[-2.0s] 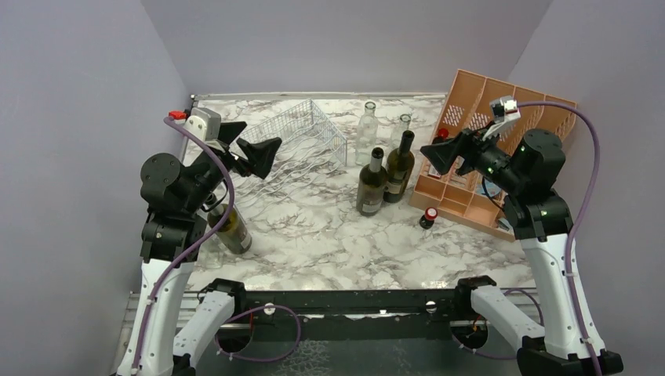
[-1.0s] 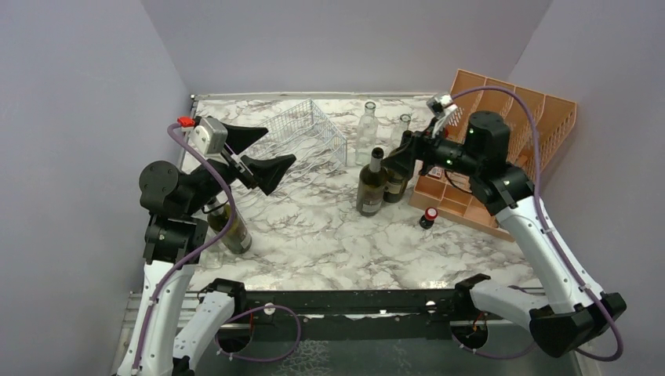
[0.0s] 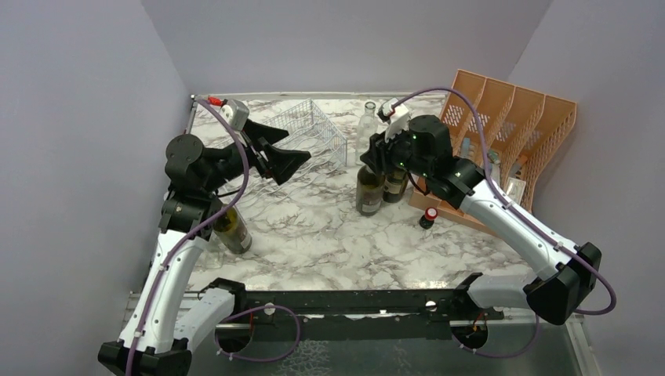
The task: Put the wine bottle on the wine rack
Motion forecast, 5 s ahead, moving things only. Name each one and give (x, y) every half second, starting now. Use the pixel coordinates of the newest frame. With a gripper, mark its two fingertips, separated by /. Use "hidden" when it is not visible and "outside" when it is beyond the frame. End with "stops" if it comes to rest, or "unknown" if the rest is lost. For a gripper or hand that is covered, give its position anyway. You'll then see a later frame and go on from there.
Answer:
green wine bottle with brown label: (371, 186) (371, 187) (370, 190) (368, 196) (366, 201) (365, 201) (363, 194) (364, 171) (363, 163) stops
robot's left gripper: (289, 131)/(310, 152) (318, 141)/(337, 162) (336, 160)/(356, 180) (350, 193)/(369, 215) (360, 193)/(373, 220) (364, 189)/(373, 215) (366, 178)/(368, 205) (380, 156)/(375, 178) (382, 159)/(372, 178) (379, 159)/(369, 179) (376, 147)/(367, 173)
robot's right gripper: (361, 157)/(370, 151) (363, 163)/(369, 158) (368, 165)/(375, 159) (373, 170)/(380, 165) (369, 179)/(375, 174) (373, 182)/(387, 169) (386, 191)/(403, 178) (384, 208)/(399, 198) (383, 209)/(395, 202) (382, 208)/(389, 205) (381, 203)/(388, 198)

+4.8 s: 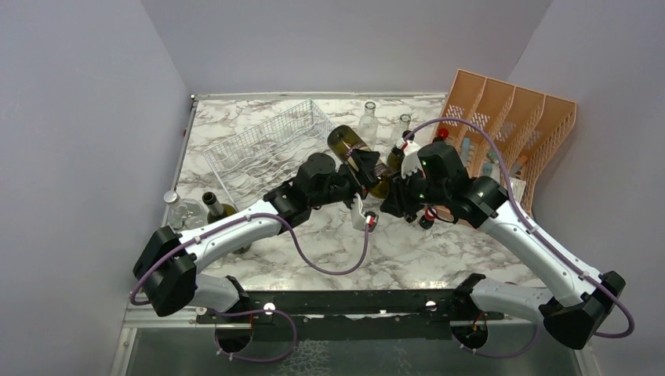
green wine bottle with brown label: (361, 162) (361, 160) (354, 179) (350, 193) (347, 192) (343, 186) (337, 177) (339, 175) (343, 177) (343, 177) (331, 169)
robot's left gripper: (379, 154)/(369, 178) (356, 147)/(357, 178) (301, 129)/(332, 158) (283, 137)/(319, 151) (282, 134)/(319, 147) (275, 134)/(313, 145) stops
robot's right gripper: (382, 207)/(389, 203) (378, 201)/(385, 197) (374, 218)/(380, 214) (371, 231)/(377, 227) (367, 227)/(373, 224) (361, 222)/(367, 218) (351, 212)/(358, 208) (353, 207)/(360, 204) (363, 212)/(370, 208) (365, 214)/(372, 209) (353, 204)/(359, 199)

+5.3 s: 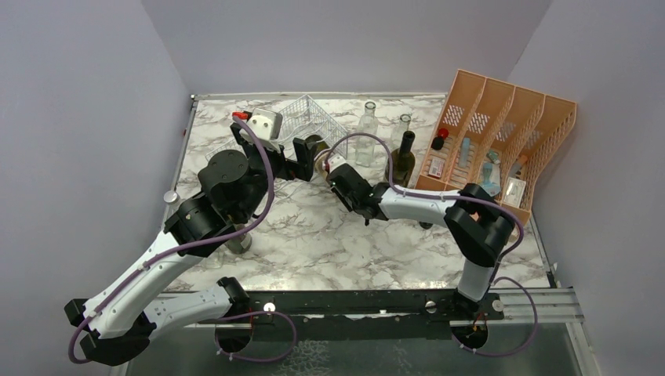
green wine bottle with brown label: (326, 163) (321, 153) (320, 148) stops
green wine bottle with white label: (398, 171) (398, 171) (398, 171) (398, 171) (398, 171) (398, 171) (397, 171) (397, 171) (398, 179) (393, 198) (375, 213)
robot's left gripper: (276, 131)/(315, 143) (276, 132)/(314, 144) (275, 132)/(314, 145) (277, 133)/(315, 146) (275, 129)/(314, 141) (265, 128)/(305, 140) (279, 139)/(316, 153) (292, 143)/(327, 158) (312, 150)/(343, 169) (357, 187)/(374, 214) (367, 200)/(379, 227)
robot's right gripper: (349, 196)/(356, 191) (340, 186)/(347, 181) (337, 177)/(343, 172) (332, 172)/(347, 160) (326, 167)/(344, 154) (334, 153)/(356, 139) (382, 132)/(415, 127) (394, 140)/(413, 138) (400, 149)/(409, 147) (394, 171)/(402, 167) (381, 180)/(387, 176)

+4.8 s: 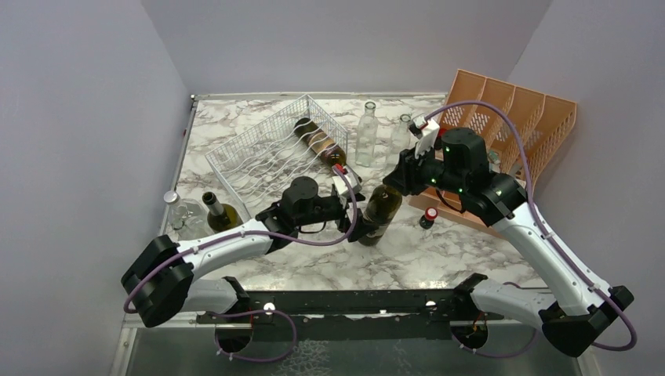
green wine bottle with white label: (382, 210) (373, 210) (369, 206) (370, 191) (373, 170) (369, 165) (367, 163) (367, 162) (385, 155) (378, 175) (359, 195)
robot's left gripper: (366, 198)/(379, 225) (369, 204)/(379, 232) (370, 200)/(377, 226) (372, 173)/(377, 202) (386, 148)/(381, 173) (385, 151)/(373, 170) (383, 151)/(370, 168) (382, 150)/(368, 168) (391, 145)/(377, 167) (375, 132)/(378, 166) (320, 118)/(354, 146)
robot's right gripper: (384, 179)/(391, 175) (376, 184)/(380, 178) (377, 184)/(381, 176) (395, 184)/(409, 165) (403, 193)/(421, 178) (394, 210)/(408, 200) (385, 212)/(393, 206) (384, 211)/(390, 207) (398, 203)/(406, 199) (394, 224)/(401, 221) (378, 237)/(383, 234)

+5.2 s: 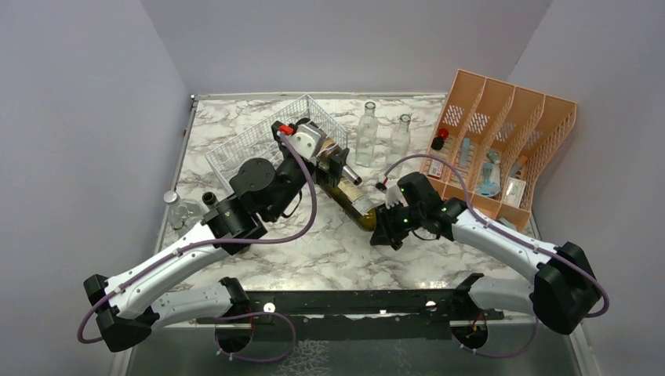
green wine bottle with white label: (350, 201) (339, 196) (325, 189) (311, 179) (303, 169) (298, 163) stops
robot's left gripper: (312, 127)/(348, 148) (311, 131)/(346, 150) (307, 131)/(343, 150) (307, 132)/(343, 150) (306, 131)/(342, 150) (306, 131)/(342, 150) (305, 131)/(341, 150) (298, 130)/(335, 147) (289, 131)/(327, 148) stops
robot's right gripper: (371, 241)/(377, 238) (358, 237)/(364, 234) (346, 228)/(352, 225) (327, 217)/(333, 214) (312, 200)/(318, 199) (304, 186)/(312, 183) (302, 181)/(313, 177) (314, 175)/(329, 170) (358, 162)/(380, 157) (363, 181)/(370, 178) (354, 192)/(357, 190)

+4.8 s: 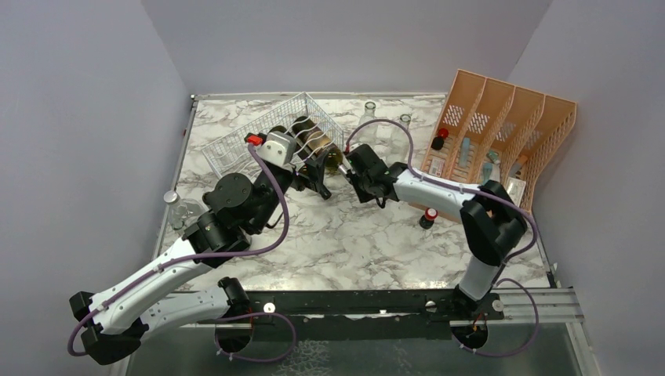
clear glass bottle: (398, 148) (398, 148) (398, 148) hidden (398, 148) (398, 148) (399, 149) (401, 180) (390, 199) (391, 197) (393, 193)
robot's left gripper: (290, 135)/(327, 151) (290, 135)/(327, 151) (290, 135)/(327, 151) (284, 134)/(322, 150) (286, 134)/(324, 150) (289, 134)/(326, 151) (304, 138)/(339, 158) (351, 180)/(374, 203) (372, 202)/(387, 227) (377, 202)/(386, 220) (382, 192)/(386, 212)
robot's right gripper: (360, 195)/(363, 194) (348, 185)/(351, 183) (345, 183)/(349, 181) (360, 146)/(378, 140) (398, 116)/(424, 116) (399, 122)/(412, 121) (401, 124)/(410, 122) (410, 150)/(419, 149) (402, 170)/(409, 167) (395, 180)/(402, 177) (406, 178)/(424, 168)

